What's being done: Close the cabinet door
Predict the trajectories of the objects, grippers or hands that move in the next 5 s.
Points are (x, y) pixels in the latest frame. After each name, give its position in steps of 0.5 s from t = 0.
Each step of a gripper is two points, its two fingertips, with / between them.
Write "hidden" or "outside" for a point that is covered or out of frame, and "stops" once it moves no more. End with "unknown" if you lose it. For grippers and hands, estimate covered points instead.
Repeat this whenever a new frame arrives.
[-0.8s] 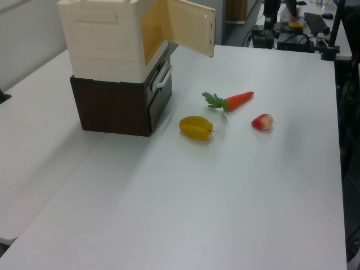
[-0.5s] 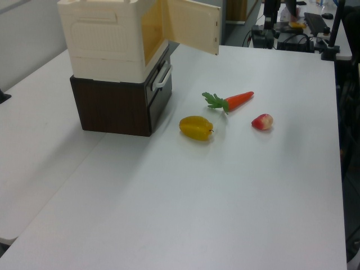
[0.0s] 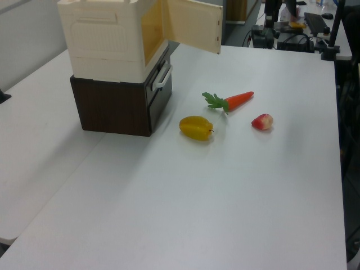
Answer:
cream cabinet door: (194, 23) (195, 23) (195, 23) (196, 22) (196, 22) (194, 23) (182, 27) (166, 29) (156, 30) stops
black robot gripper: (269, 28)/(268, 21) (271, 29)/(270, 22) (266, 30)/(266, 23) (252, 31)/(253, 24) (232, 30)/(234, 23) (215, 27)/(218, 21) (193, 34)/(196, 27) (169, 40)/(173, 33) (153, 39)/(159, 33) (149, 39)/(155, 33) (165, 51)/(170, 43)

